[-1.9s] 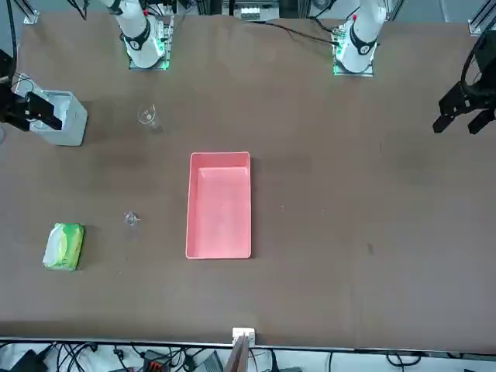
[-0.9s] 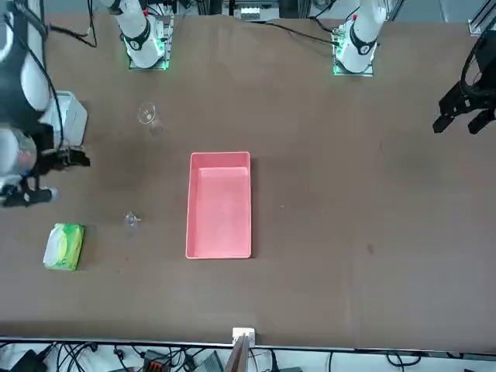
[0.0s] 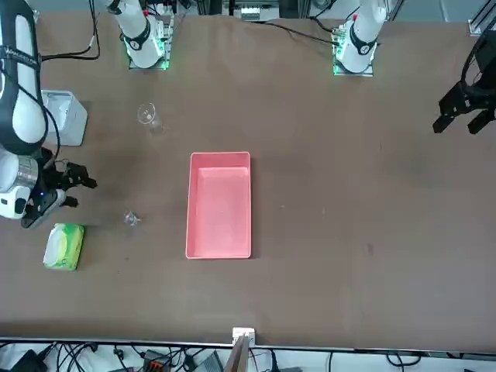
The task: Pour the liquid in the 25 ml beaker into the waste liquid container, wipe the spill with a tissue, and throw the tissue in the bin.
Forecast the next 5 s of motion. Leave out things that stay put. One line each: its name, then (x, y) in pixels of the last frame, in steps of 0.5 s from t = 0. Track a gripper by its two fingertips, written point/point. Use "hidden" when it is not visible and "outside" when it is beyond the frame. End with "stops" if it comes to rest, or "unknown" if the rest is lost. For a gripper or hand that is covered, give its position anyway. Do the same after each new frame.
left gripper: (96, 184)/(77, 204) (100, 185)/(86, 211) (101, 188)/(91, 217) (106, 189)/(99, 218) (110, 189)/(105, 217) (114, 193)/(109, 220) (119, 198)/(115, 224) (124, 202)/(121, 228) (128, 206)/(128, 232) (131, 207)/(130, 233) (134, 207)/(133, 232)

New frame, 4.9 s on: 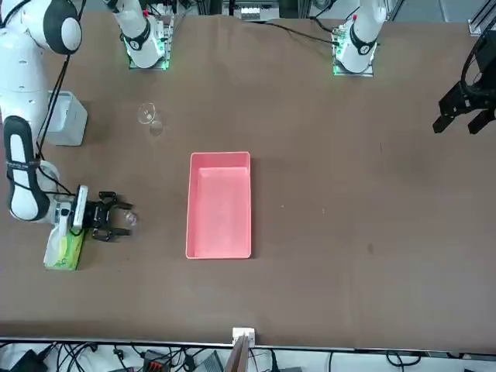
small glass beaker: (133, 219) (133, 219) (133, 219) (132, 219) (132, 219) (129, 224) (128, 230) (130, 236) (143, 236) (162, 233) hidden
left gripper: (133, 207)/(131, 232) (136, 206)/(135, 231) (137, 207)/(136, 230) (139, 210)/(137, 227) (139, 211)/(138, 228) (137, 215)/(135, 234) (136, 221)/(134, 240) (138, 226)/(136, 246) (152, 226)/(149, 246) (169, 224)/(166, 245) (180, 222)/(177, 241)

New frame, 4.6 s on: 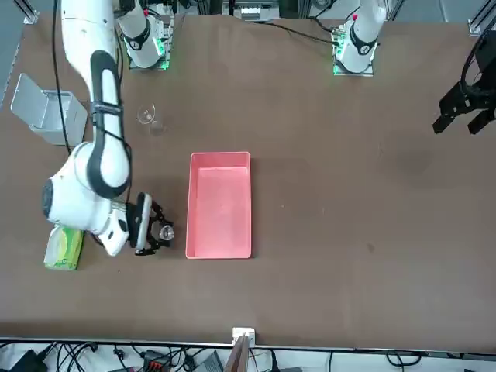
left gripper: (173, 224)/(170, 244) (182, 221)/(179, 240) (191, 218)/(189, 236) (199, 215)/(196, 233) (205, 213)/(202, 229) (205, 215)/(202, 230) (194, 218)/(191, 232) (193, 218)/(190, 232) (195, 215)/(191, 230) (196, 212)/(193, 227) (197, 211)/(194, 226)

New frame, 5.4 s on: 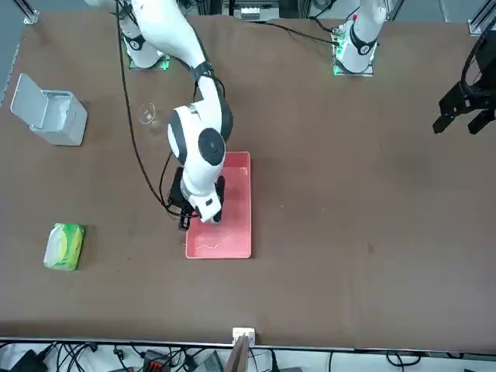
left gripper: (198, 210)/(195, 226) (198, 210)/(195, 226) (198, 210)/(195, 226) (198, 210)/(195, 226) (199, 210)/(195, 226) (199, 210)/(196, 226) (189, 216)/(186, 232) (168, 223)/(164, 238) (148, 225)/(141, 242) (139, 221)/(133, 241) (135, 216)/(129, 236)

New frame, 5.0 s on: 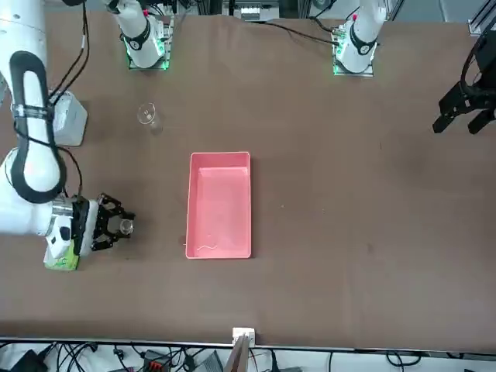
small glass beaker: (126, 227) (130, 226) (127, 223) (127, 220) (130, 219) stops
left gripper: (135, 216)/(129, 236) (137, 217)/(134, 236) (134, 214)/(132, 232) (133, 211)/(132, 230) (136, 210)/(136, 228) (139, 208)/(138, 229) (140, 206)/(139, 231) (135, 208)/(135, 235) (110, 206)/(107, 233) (86, 201)/(81, 230) (71, 204)/(62, 232)

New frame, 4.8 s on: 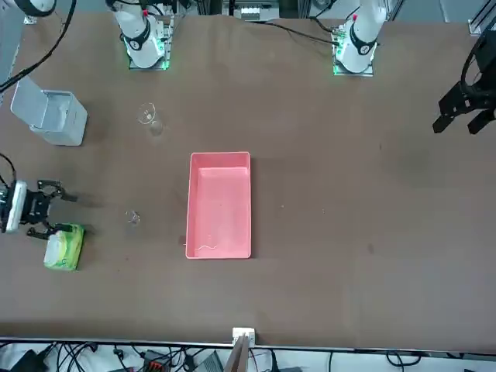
white tissue: (54, 245) (54, 245) (54, 245) (54, 245) (54, 245) (54, 244) (54, 242) (54, 240) (56, 239) (57, 238) (94, 238)
left gripper: (77, 199)/(72, 229) (65, 209)/(53, 236) (62, 232)/(42, 250) (66, 242)/(47, 251) (64, 244)/(48, 249) (63, 243)/(51, 247) (62, 243)/(54, 246) (60, 242)/(57, 244) (62, 236)/(60, 239) (64, 231)/(62, 234) (99, 230)/(97, 234)

